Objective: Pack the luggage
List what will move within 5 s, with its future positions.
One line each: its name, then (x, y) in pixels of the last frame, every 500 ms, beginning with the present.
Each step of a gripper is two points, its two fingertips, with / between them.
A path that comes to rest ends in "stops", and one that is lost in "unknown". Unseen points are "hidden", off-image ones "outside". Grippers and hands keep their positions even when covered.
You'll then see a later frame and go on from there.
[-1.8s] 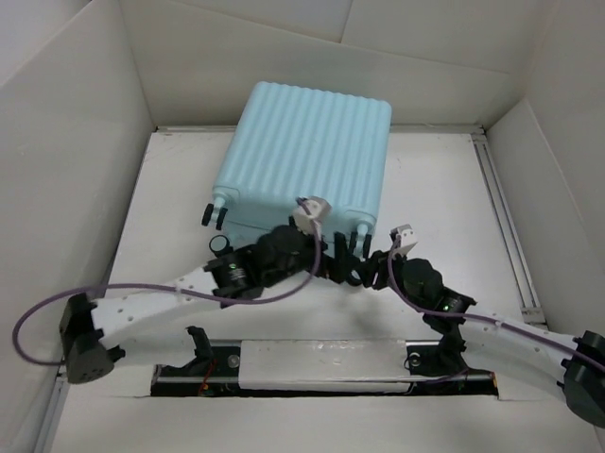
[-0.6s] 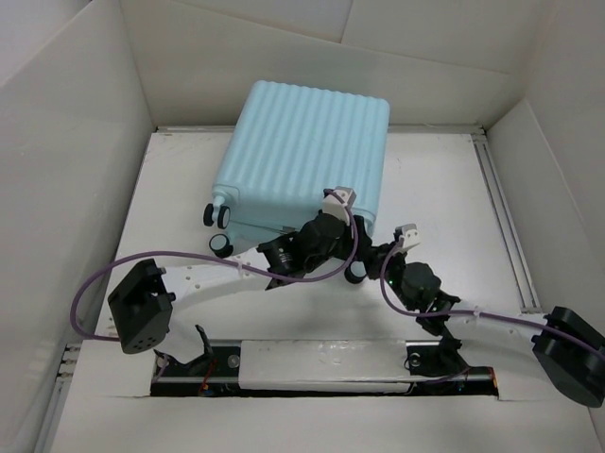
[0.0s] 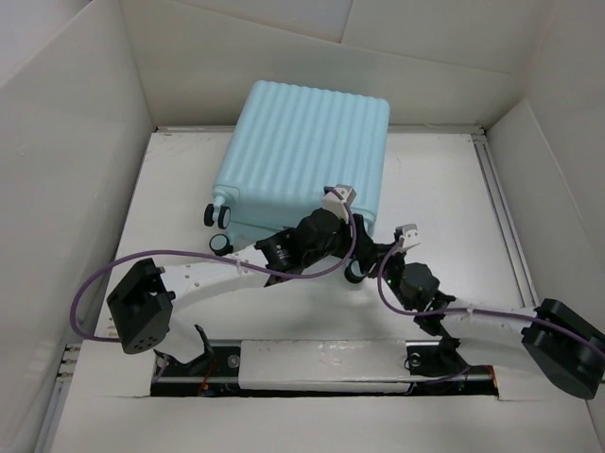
light blue wheeled suitcase: (302, 171) (302, 170) (308, 169) (320, 167) (327, 168) (330, 168) (330, 168) (330, 168) (335, 168) (350, 172) (354, 173)
robot's left gripper: (355, 236)/(372, 241) (354, 233)/(372, 238) (370, 233)/(386, 236) (393, 223)/(410, 224) (402, 226)/(419, 228) (359, 173)/(386, 176) (243, 237)/(272, 233) (266, 240)/(291, 237) (283, 243)/(298, 242) (337, 262)/(339, 263) (323, 248)/(344, 254)
robot's right gripper: (355, 245)/(364, 242) (359, 241)/(359, 241) (344, 246)/(344, 246) (297, 238)/(297, 238) (277, 245)/(277, 245) (275, 303)/(293, 291) (298, 282)/(318, 273) (326, 279)/(342, 274) (305, 292)/(321, 284) (318, 281)/(336, 273) (341, 264)/(357, 259)

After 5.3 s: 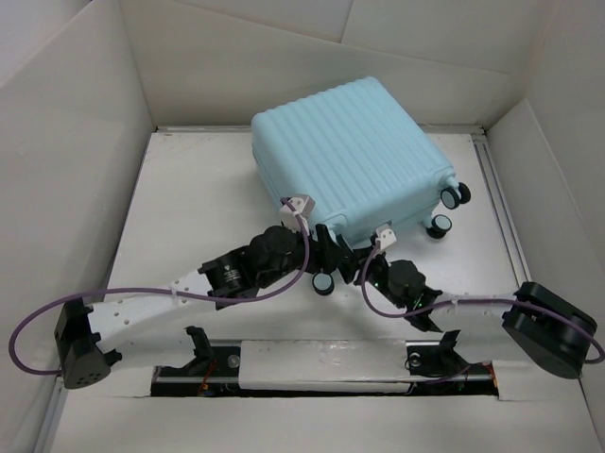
robot's left gripper: (326, 247)/(346, 251) (329, 246)/(336, 247) (341, 244)/(346, 245) (341, 244)/(353, 247) (288, 206)/(313, 209) (288, 262)/(304, 264) (309, 253)/(326, 258) (323, 248)/(333, 251) (328, 247)/(330, 248) (307, 234)/(309, 234) (251, 235)/(279, 229)
robot's right gripper: (333, 257)/(343, 251) (337, 251)/(337, 251) (327, 262)/(327, 262) (305, 258)/(305, 258) (260, 305)/(285, 291) (324, 289)/(332, 285) (338, 256)/(368, 248) (338, 243)/(366, 233) (343, 236)/(361, 229) (341, 238)/(357, 232) (320, 247)/(335, 240)

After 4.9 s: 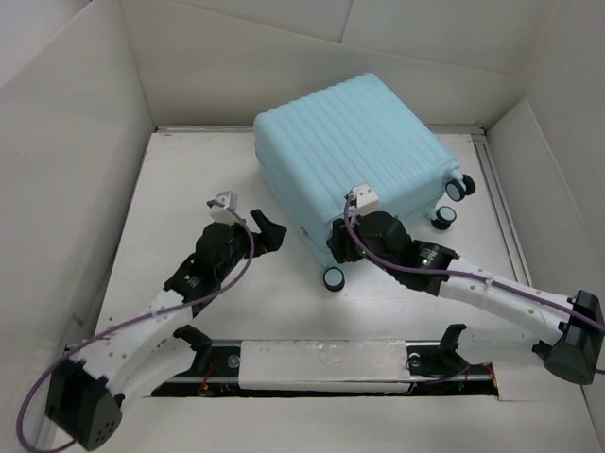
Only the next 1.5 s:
light blue wheeled suitcase: (355, 170) (345, 188) (339, 197) (337, 200)
robot's left gripper: (256, 233)/(284, 227) (232, 239)/(259, 233) (223, 244)/(250, 241) (193, 201)/(227, 191)
robot's right gripper: (326, 243)/(342, 236) (283, 290)/(313, 266) (350, 241)/(383, 223) (435, 202)/(474, 198)

